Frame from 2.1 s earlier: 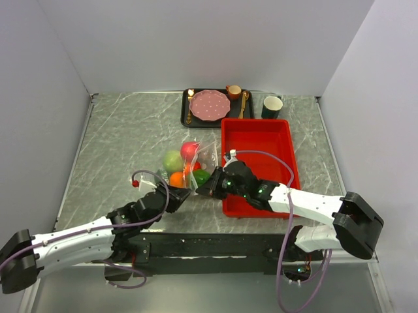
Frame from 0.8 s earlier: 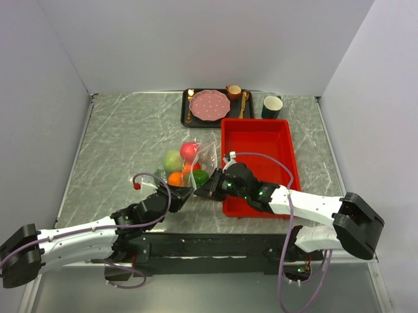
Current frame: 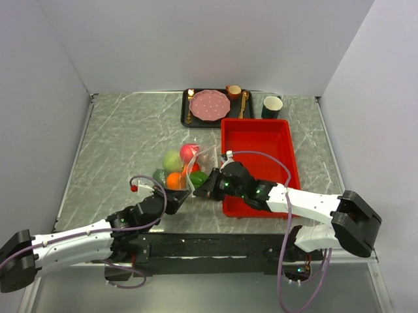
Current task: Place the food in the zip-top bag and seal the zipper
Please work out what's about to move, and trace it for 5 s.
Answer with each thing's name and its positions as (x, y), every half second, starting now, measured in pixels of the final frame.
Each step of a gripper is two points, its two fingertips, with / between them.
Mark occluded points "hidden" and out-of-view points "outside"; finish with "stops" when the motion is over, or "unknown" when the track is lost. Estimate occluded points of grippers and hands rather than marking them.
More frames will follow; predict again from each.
clear zip-top bag of toy fruit: (187, 168) (187, 169) (187, 169) (187, 170) (186, 170) (186, 171) (186, 171) (188, 173) (190, 177) (195, 178) (198, 179)
robot's left gripper: (188, 191)/(188, 191) (189, 192)/(189, 192) (190, 193)/(190, 193) (189, 195)/(190, 191) (188, 195)/(188, 194) (187, 195)/(187, 195) (188, 197)/(188, 197) (190, 200)/(190, 200) (193, 202)/(193, 202) (203, 200)/(203, 200) (208, 203)/(208, 203)
robot's right gripper: (194, 192)/(196, 193) (196, 192)/(196, 192) (195, 192)/(196, 192) (193, 195)/(194, 195) (193, 197)/(193, 198) (191, 198)/(192, 199) (192, 197)/(192, 198) (193, 198)/(194, 198) (199, 201)/(199, 202) (210, 198)/(210, 199) (218, 191)/(219, 192)

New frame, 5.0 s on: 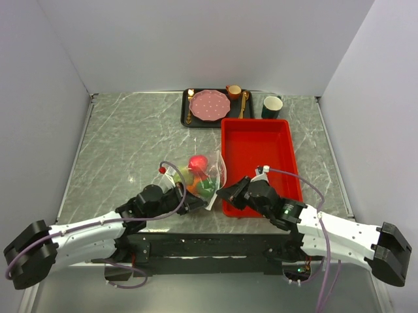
clear zip-top bag of toy fruit: (198, 179) (193, 181) (191, 179) (190, 179) (189, 179) (188, 178) (187, 176) (187, 175) (191, 172) (187, 174) (177, 181)
robot's left gripper: (207, 203)/(207, 203) (194, 203)/(194, 203) (188, 203)/(188, 203) (184, 203)/(184, 203) (181, 204)/(181, 204) (180, 204)/(180, 204) (181, 203)/(181, 203) (178, 205)/(181, 203) (162, 198)/(172, 190) (159, 195)/(171, 185) (165, 191)/(179, 181)
robot's right gripper: (218, 191)/(219, 192) (219, 183)/(219, 184) (218, 179)/(219, 180) (224, 172)/(225, 173) (226, 166)/(227, 166) (228, 161)/(229, 162) (225, 157)/(226, 157) (222, 153)/(223, 153) (225, 146)/(226, 146) (203, 146)/(204, 146) (209, 145)/(226, 146)

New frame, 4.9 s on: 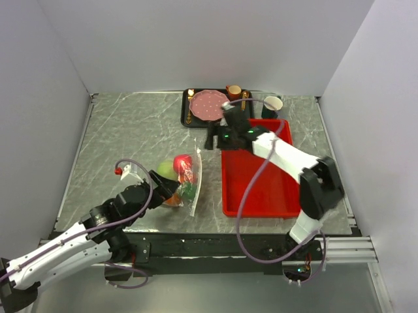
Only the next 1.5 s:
robot's left gripper: (164, 192)/(179, 182) (162, 180)/(177, 169) (163, 180)/(178, 169) (151, 162)/(168, 151)
robot's right gripper: (205, 147)/(222, 147) (194, 162)/(200, 162) (199, 172)/(205, 172) (237, 142)/(252, 145)

